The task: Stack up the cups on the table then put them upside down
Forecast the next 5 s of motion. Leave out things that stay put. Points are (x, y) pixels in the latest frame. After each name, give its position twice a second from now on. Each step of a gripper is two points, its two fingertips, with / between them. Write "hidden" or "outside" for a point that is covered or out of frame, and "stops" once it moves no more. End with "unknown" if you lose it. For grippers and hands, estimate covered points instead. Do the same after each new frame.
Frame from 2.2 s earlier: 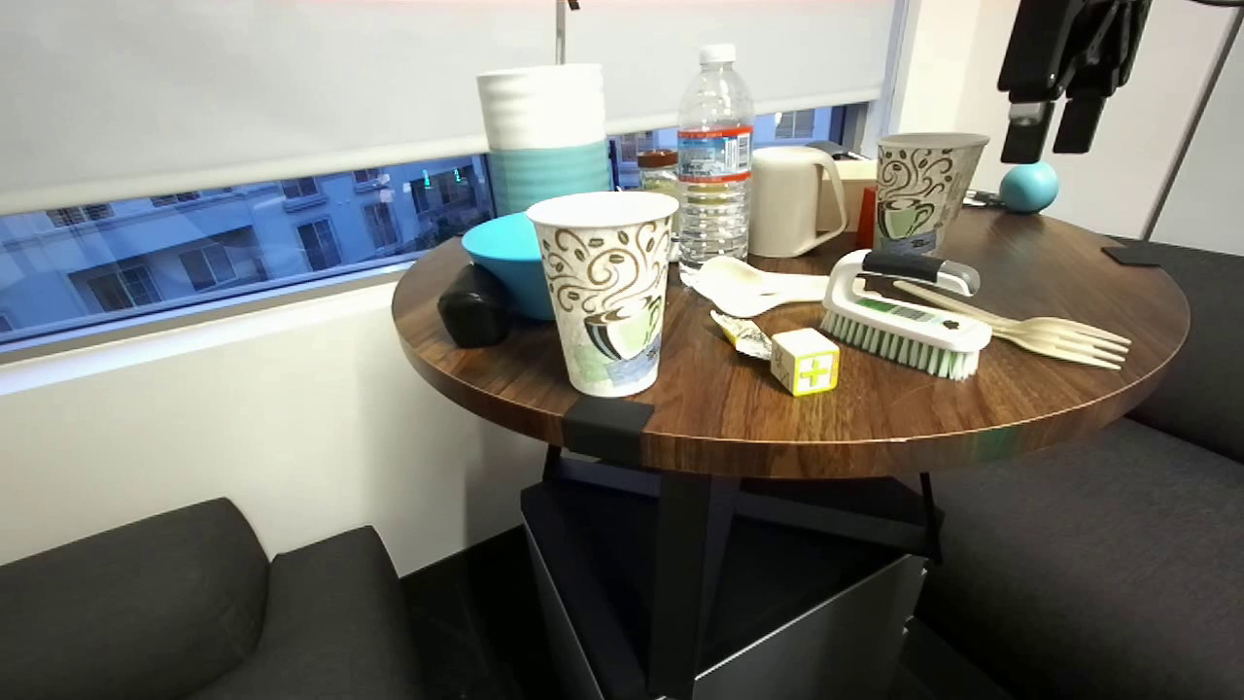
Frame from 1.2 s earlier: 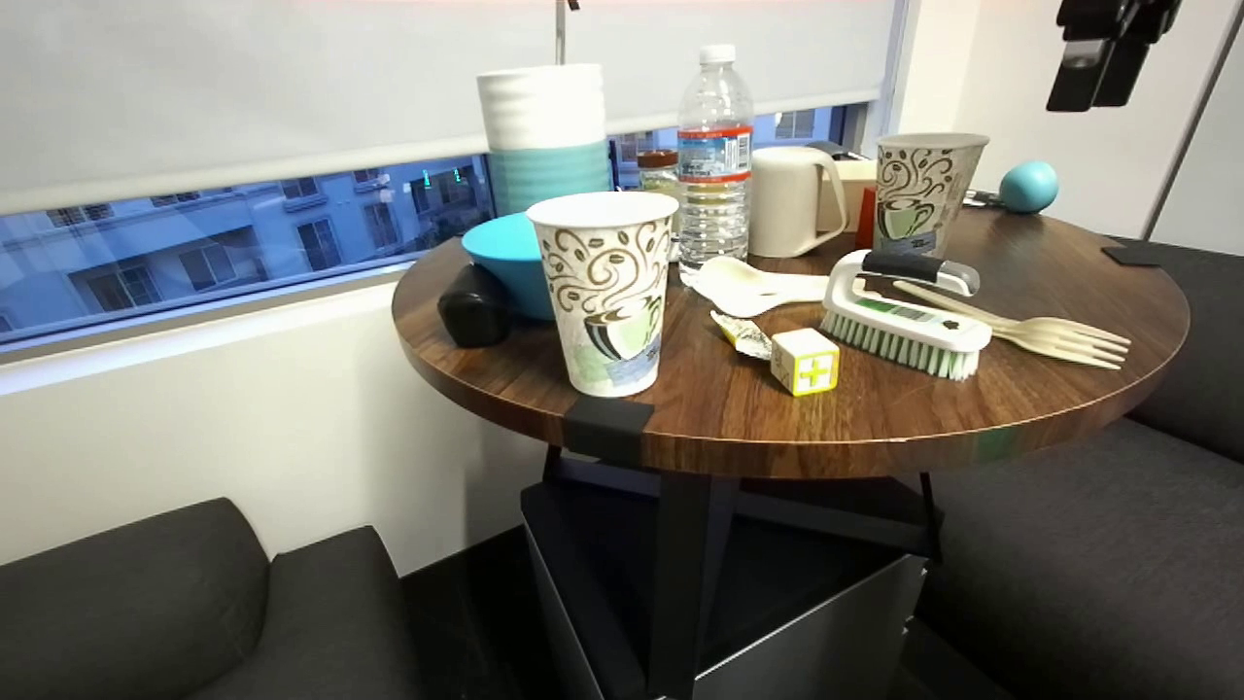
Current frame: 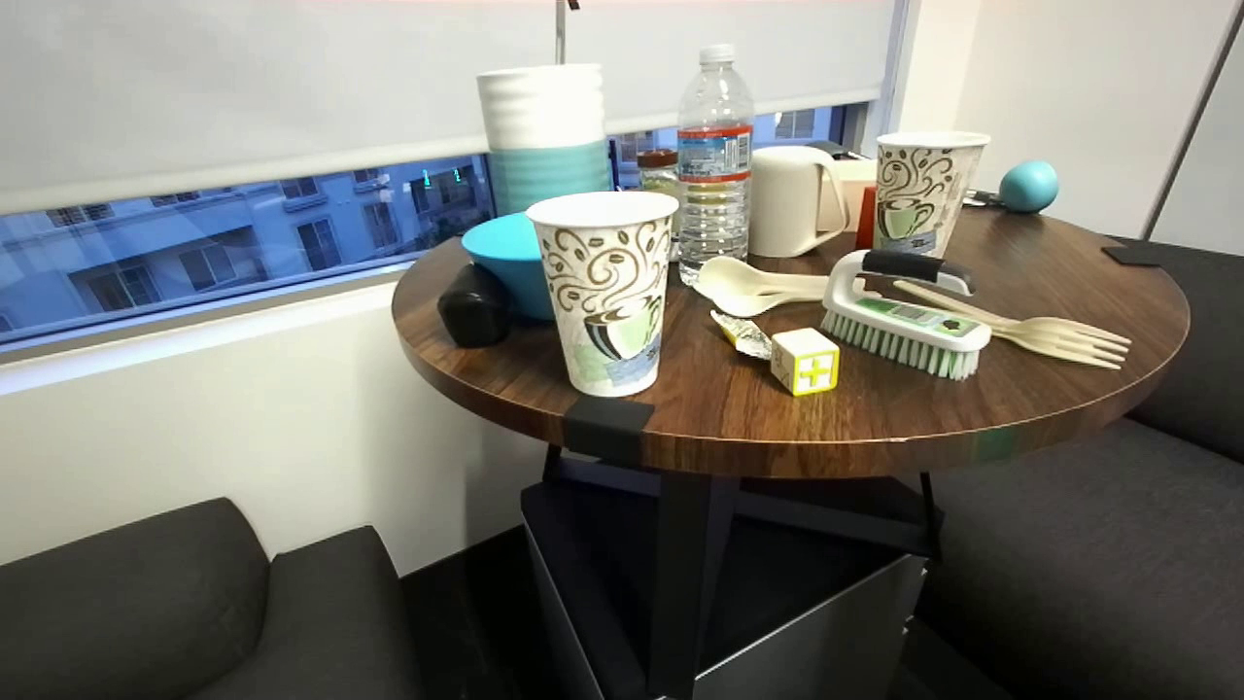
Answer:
paper cup with coffee pattern: (606, 292) (606, 292) (606, 292) (606, 292) (606, 292) (606, 292) (622, 275) (679, 214) (825, 81) (908, 29) (936, 18)
gripper: outside outside outside (748, 67)/(675, 65) (713, 141)/(638, 153) (696, 191)/(637, 205) (679, 226)/(662, 231) (708, 167)/(705, 167) outside outside outside

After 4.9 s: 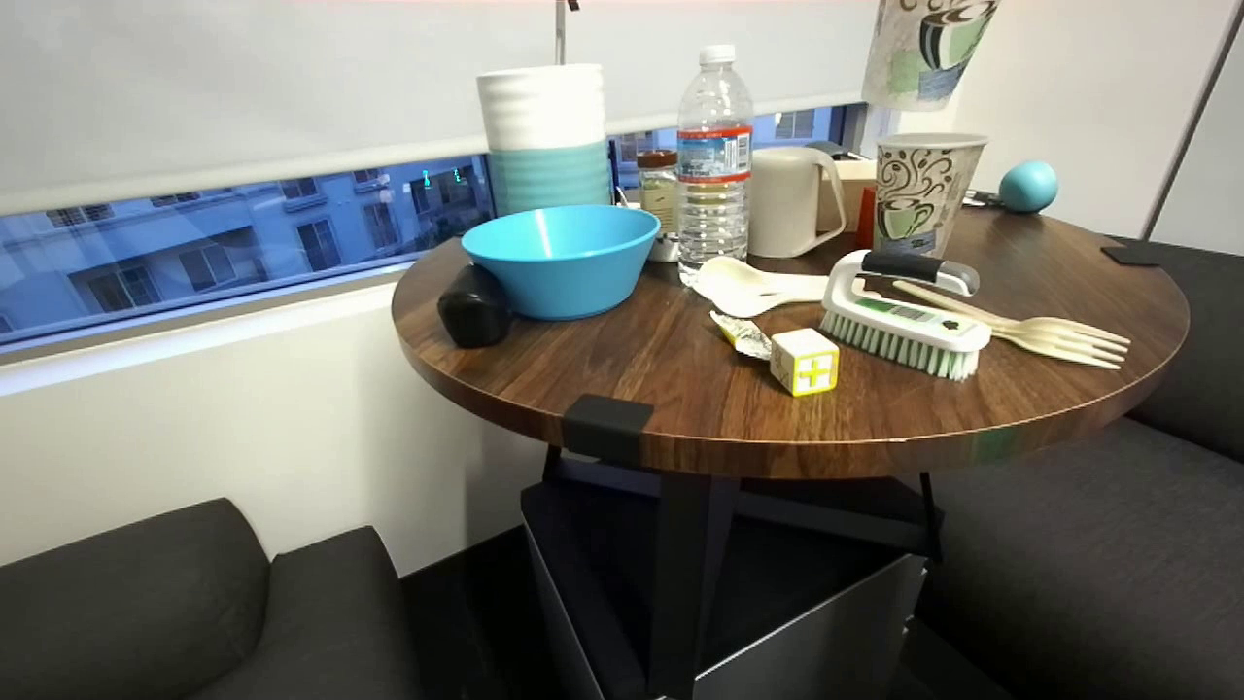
paper cup with coffee pattern: (933, 16) (953, 35) (951, 83) (933, 168) (942, 183) (959, 180) (975, 177) (1004, 183) (1028, 205) (1037, 236) (1038, 245)
paper cup with coffee pattern: (921, 200) (921, 200) (922, 200) (923, 200) (934, 199) (947, 197) (960, 195) (986, 197) (1008, 212) (1015, 237) (1017, 243)
gripper: outside outside (1026, 7)/(1022, 6) (1032, 30)/(999, 24) (1044, 92)/(960, 82) (1076, 132)/(973, 135) (1141, 137)/(1030, 156) (1205, 142)/(1085, 173) outside/(1142, 181) outside/(1222, 182) outside/(1149, 102)

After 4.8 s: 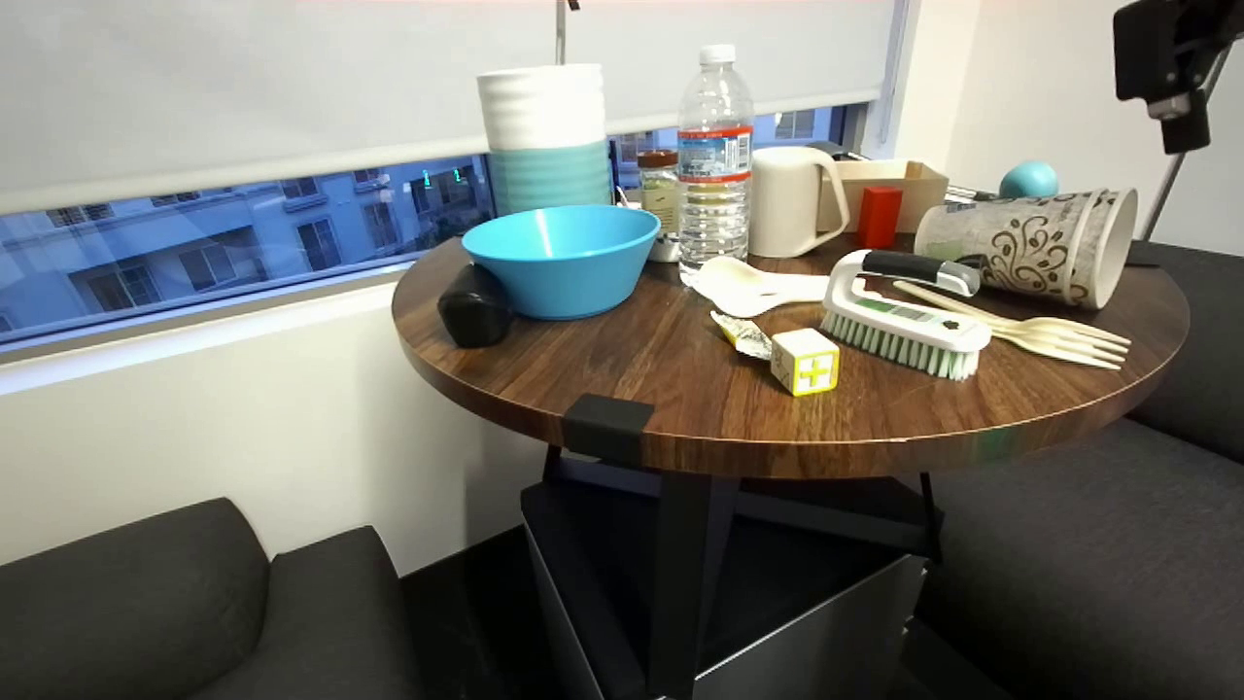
paper cup with coffee pattern: (1038, 245) (1038, 245) (1038, 245) (1038, 245) (1038, 245) (1038, 245) (1038, 245) (1037, 242) (1019, 224) (983, 200) (948, 186)
paper cup with coffee pattern: (1017, 243) (1017, 243) (1017, 243) (1017, 243) (1017, 243) (1017, 243) (1017, 243) (1015, 242) (998, 222) (965, 193) (933, 174)
gripper: outside/(1192, 149) (1103, 51)/(1026, 74) (927, 118)/(883, 123) (968, 166)/(948, 165) (987, 189)/(955, 201) (996, 195)/(958, 218) (994, 214)/(957, 241) (989, 236)/(963, 257) (972, 213)/(950, 226) (939, 177)/(923, 184) (911, 154)/(894, 160)

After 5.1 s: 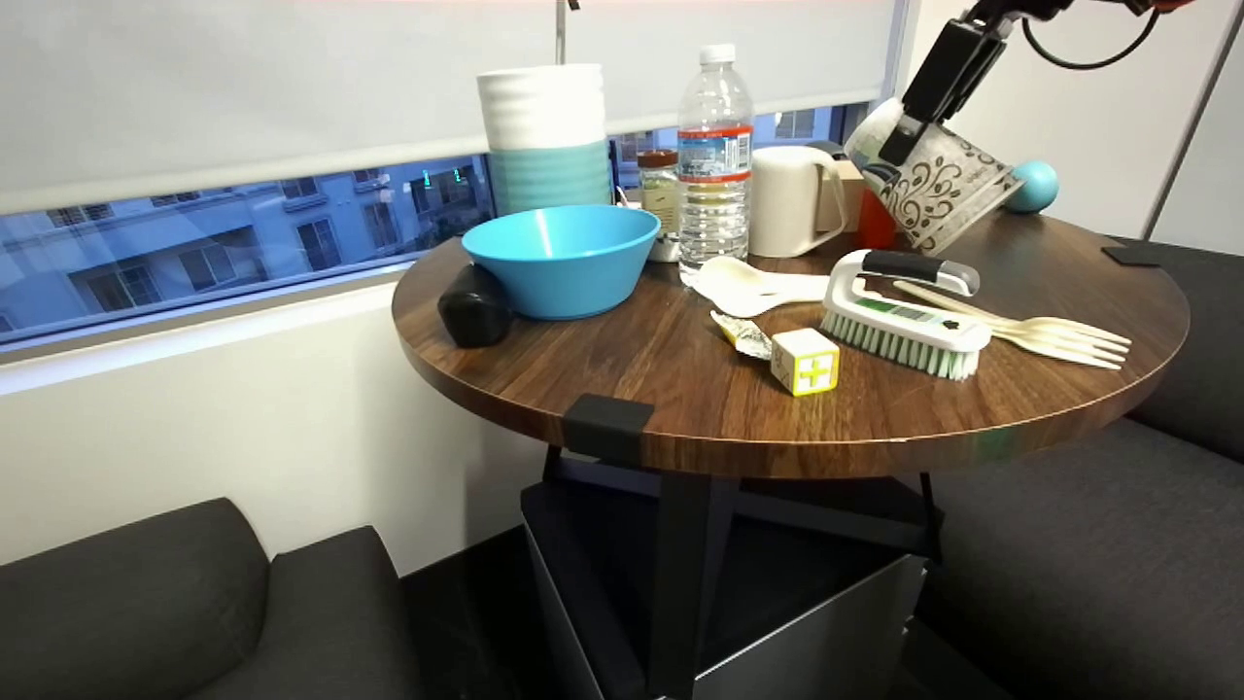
paper cup with coffee pattern: (939, 183) (929, 185) (921, 185) (913, 185) (910, 189) (915, 187) (914, 187) (918, 180) (908, 177) (894, 174) (895, 176)
paper cup with coffee pattern: (925, 171) (917, 173) (910, 173) (904, 173) (898, 177) (904, 175) (902, 175) (907, 169) (897, 164) (884, 161) (887, 163)
gripper: (908, 155)/(891, 161) (900, 158)/(882, 165) (895, 157)/(876, 165) (893, 151)/(870, 160) (900, 146)/(873, 156) (897, 141)/(869, 150) (880, 146)/(860, 154) (891, 137)/(871, 142) (872, 110)/(849, 109) (867, 114)/(842, 113) (866, 126)/(839, 125)

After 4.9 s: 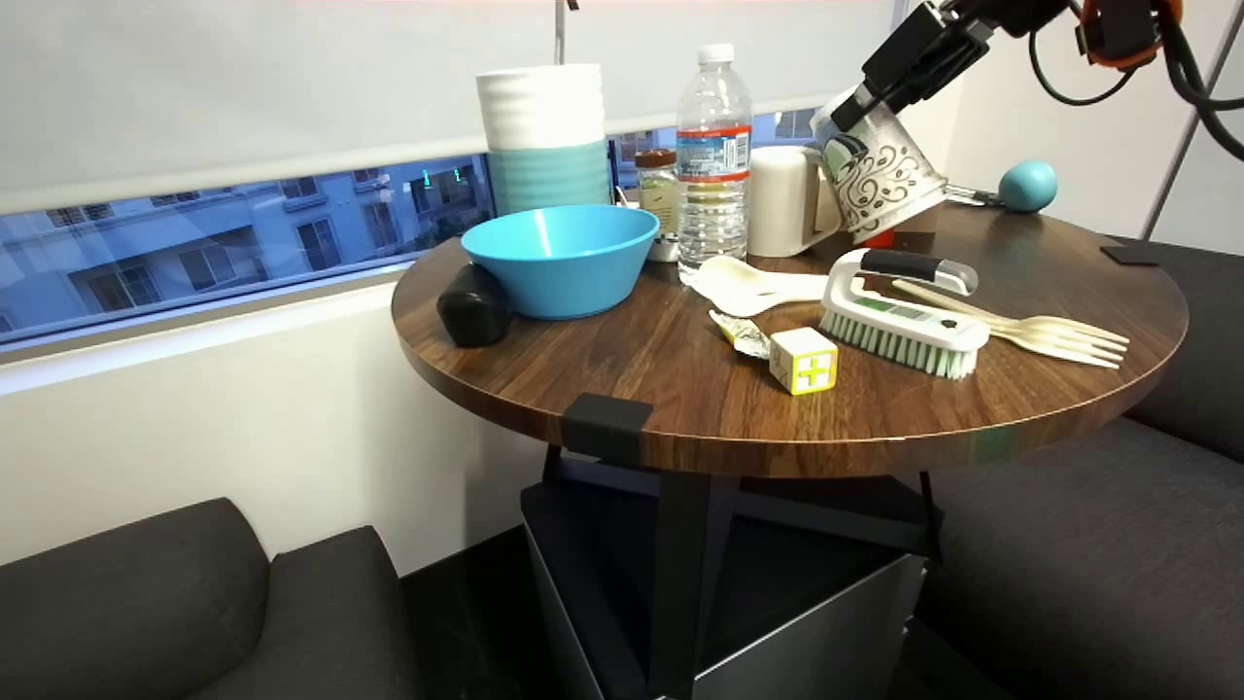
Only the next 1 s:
paper cup with coffee pattern: (882, 171) (974, 211) (980, 214)
paper cup with coffee pattern: (873, 157) (977, 198) (984, 200)
gripper: (865, 125)/(839, 125) (872, 139)/(836, 140) (910, 102)/(873, 109)

